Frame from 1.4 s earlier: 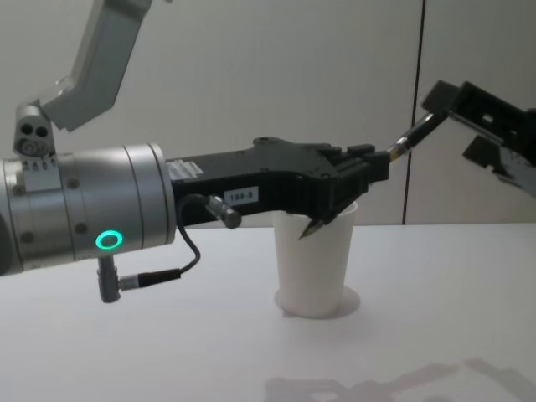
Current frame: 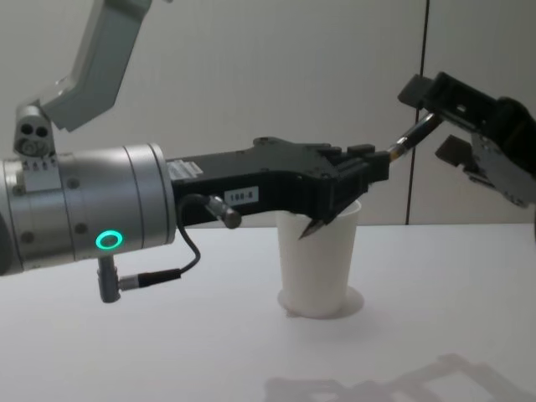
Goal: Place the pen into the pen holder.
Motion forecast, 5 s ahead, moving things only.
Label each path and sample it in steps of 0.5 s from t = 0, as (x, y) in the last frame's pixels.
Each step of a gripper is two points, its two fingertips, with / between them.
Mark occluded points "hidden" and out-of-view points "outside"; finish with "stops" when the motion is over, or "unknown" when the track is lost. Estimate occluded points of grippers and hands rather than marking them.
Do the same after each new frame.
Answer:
black pen: (375, 172) (375, 172) (379, 171) (385, 169) (395, 166) (415, 160) (423, 130) (428, 95) (434, 60) (415, 59) (395, 74)
left gripper: (383, 166)/(368, 155) (383, 166)/(368, 155) (388, 167)/(367, 154) (394, 169)/(365, 152) (403, 172)/(359, 150) (415, 178)/(348, 147) stops
right gripper: (409, 90)/(445, 148) (421, 94)/(435, 122) (426, 97)/(435, 114) (430, 98)/(437, 112) (439, 96)/(444, 107) (453, 88)/(458, 97) (454, 63)/(460, 69) (453, 35)/(459, 38) (452, 6)/(457, 6) (433, 0)/(439, 2) (417, 11)/(424, 13)

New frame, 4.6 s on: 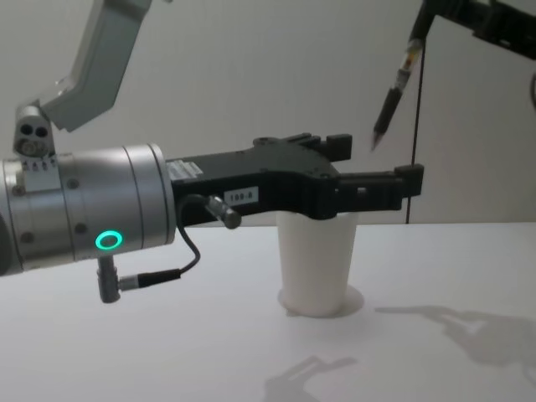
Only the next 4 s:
black pen: (410, 60) (391, 77) (378, 100) (363, 132) hidden hidden hidden hidden hidden
right gripper: (428, 0)/(435, 3) (415, 14)/(421, 15) (399, 40)/(407, 39) (381, 68)/(389, 67) (371, 80)/(391, 81) (363, 87)/(399, 92) (383, 92)/(425, 97) (411, 94)/(455, 98) (424, 94)/(467, 97)

